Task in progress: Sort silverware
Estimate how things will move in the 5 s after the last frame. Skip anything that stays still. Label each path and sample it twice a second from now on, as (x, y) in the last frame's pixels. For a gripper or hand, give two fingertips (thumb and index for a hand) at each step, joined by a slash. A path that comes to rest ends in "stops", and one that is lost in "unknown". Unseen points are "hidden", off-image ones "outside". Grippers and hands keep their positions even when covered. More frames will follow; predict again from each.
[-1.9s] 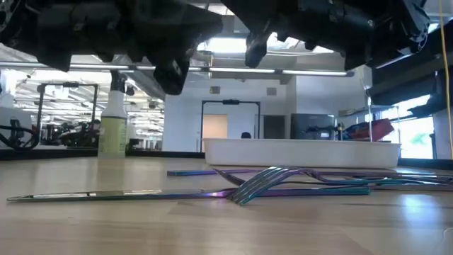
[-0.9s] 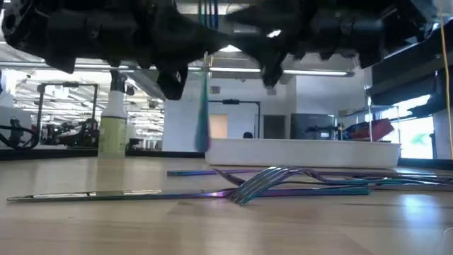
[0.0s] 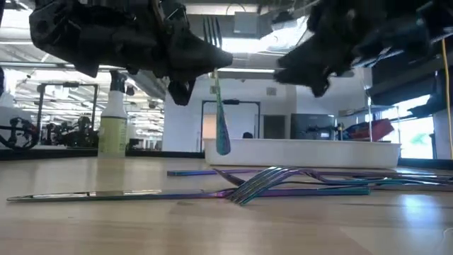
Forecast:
iridescent fork: (217, 86) (218, 85) (219, 85) (218, 86) (220, 84) (225, 77) (229, 58) (238, 21) hidden hidden hidden
left gripper: (231, 56)/(229, 62) (233, 56)/(231, 62) (233, 56)/(231, 62) (233, 56)/(231, 62) (233, 53)/(232, 61) (233, 43)/(234, 56) (233, 35)/(233, 54) (234, 46)/(231, 66) (236, 31)/(234, 55) (241, 6)/(241, 33) (243, 8)/(243, 22)
right gripper: (277, 62)/(274, 76) (225, 65)/(222, 82) (210, 77)/(210, 90) (207, 88)/(210, 97) (212, 91)/(215, 99) (221, 88)/(224, 95) (229, 68)/(232, 74) (236, 26)/(239, 32) (235, 2)/(238, 3) (226, 0)/(228, 1) (224, 0)/(226, 2)

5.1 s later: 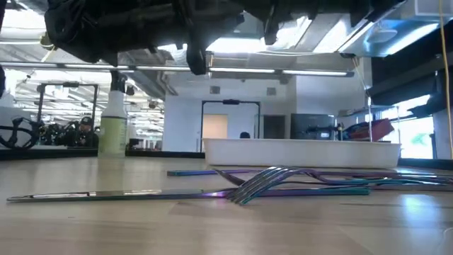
iridescent fork: hidden hidden hidden (246, 44) (242, 70) (246, 110) (250, 126) (252, 127) hidden hidden hidden
left gripper: (243, 10)/(243, 20) (243, 17)/(242, 24) (243, 23)/(241, 29) (251, 74)/(248, 79) (234, 92)/(229, 95) (231, 124)/(227, 126) (233, 137)/(228, 139) (232, 137)/(227, 139) (234, 136)/(230, 139) (245, 100)/(241, 105) (230, 75)/(226, 81)
right gripper: (224, 0)/(226, 2) (226, 0)/(228, 6) (228, 0)/(229, 10) (274, 20)/(277, 38) (297, 87)/(300, 90) (305, 96)/(308, 99) (308, 100)/(311, 102) (307, 99)/(310, 102) (305, 98)/(309, 101) (283, 86)/(287, 90) (279, 78)/(283, 83)

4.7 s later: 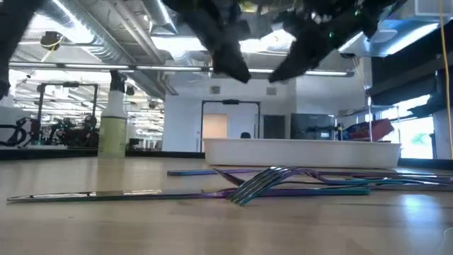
iridescent fork: (331, 183) (331, 183) (331, 183) (331, 183) (331, 183) (331, 183) (331, 183) (336, 184) (335, 174) (333, 163) (314, 98)
iridescent knife: (189, 195) (189, 195) (189, 195) (189, 195) (189, 195) (189, 195) (173, 195) (177, 196) (184, 192) (191, 188) (193, 188)
left gripper: (250, 76)/(246, 82) (216, 74)/(212, 80) (183, 72)/(179, 78) (149, 70)/(146, 76) (140, 96)/(140, 96) (132, 121)/(135, 116) (137, 125)/(140, 119) (136, 126)/(140, 120) (141, 120)/(145, 114) (146, 113)/(149, 108) (158, 92)/(158, 92)
right gripper: (268, 78)/(272, 82) (287, 78)/(291, 83) (305, 78)/(310, 85) (323, 78)/(328, 86) (356, 96)/(335, 101) (388, 113)/(343, 116) (340, 186)/(316, 175) (355, 189)/(333, 178) (345, 179)/(331, 171) (336, 169)/(329, 163) (308, 101)/(302, 96)

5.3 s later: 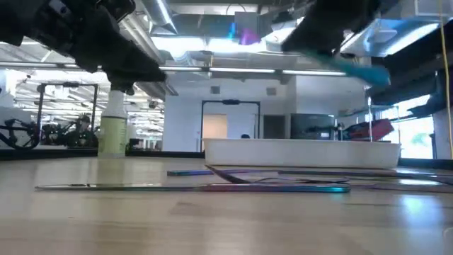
iridescent fork: (301, 52) (269, 4) hidden hidden hidden hidden hidden hidden hidden hidden (237, 140)
left gripper: (166, 76)/(163, 81) (197, 9)/(200, 23) (238, 1)/(237, 7) (260, 0)/(258, 4) (263, 0)/(260, 2) (266, 0)/(262, 1) (269, 0)/(265, 1) (271, 0)/(268, 5) (257, 41)/(254, 46) (240, 93)/(236, 96) (222, 145)/(217, 146)
right gripper: (289, 52)/(282, 47) (265, 0)/(259, 0) outside outside outside outside outside outside outside outside (297, 43)/(301, 47)

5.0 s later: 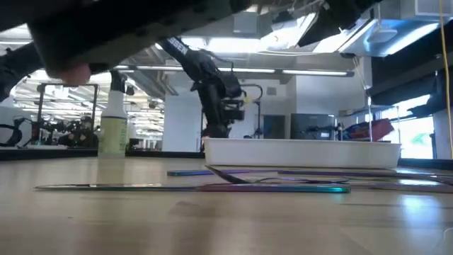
left gripper: (222, 145)/(217, 146) (223, 145)/(218, 145) (229, 142)/(224, 143) (245, 137)/(241, 139) (266, 133)/(263, 135) (271, 135)/(268, 137) (273, 140)/(268, 141) (271, 142)/(267, 144) (265, 142)/(260, 144) (265, 142)/(261, 143) (268, 137)/(265, 139)
human hand: (28, 0)/(76, 79) (36, 0)/(84, 91) (67, 0)/(106, 64) outside outside outside outside (332, 0)/(303, 84) (311, 0)/(274, 100) (336, 0)/(279, 89) (347, 0)/(300, 61)

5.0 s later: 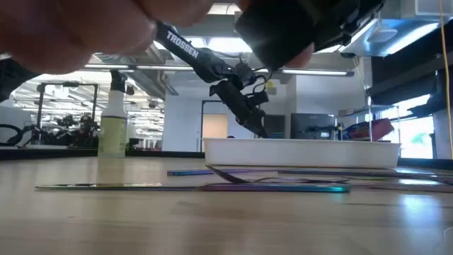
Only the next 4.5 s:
left gripper: (268, 137)/(265, 139) (264, 140)/(259, 142) (261, 141)/(257, 143) (252, 145)/(247, 146) (244, 147)/(239, 148) (244, 146)/(238, 148) (259, 138)/(254, 140) (263, 131)/(260, 133) (256, 142)/(251, 143) (246, 145)/(241, 147)
right gripper: (297, 50)/(302, 55) (297, 50)/(302, 55) (297, 51)/(302, 56) (297, 52)/(301, 57) (296, 60)/(300, 64) (294, 65)/(298, 69) stops
human hand: (347, 0)/(300, 61) (309, 6)/(265, 76) (287, 39)/(250, 83) (224, 89)/(209, 112) (185, 115)/(167, 171) (134, 11)/(152, 131) (214, 0)/(220, 42) (277, 0)/(258, 55) (236, 65)/(214, 131) (188, 161)/(170, 174)

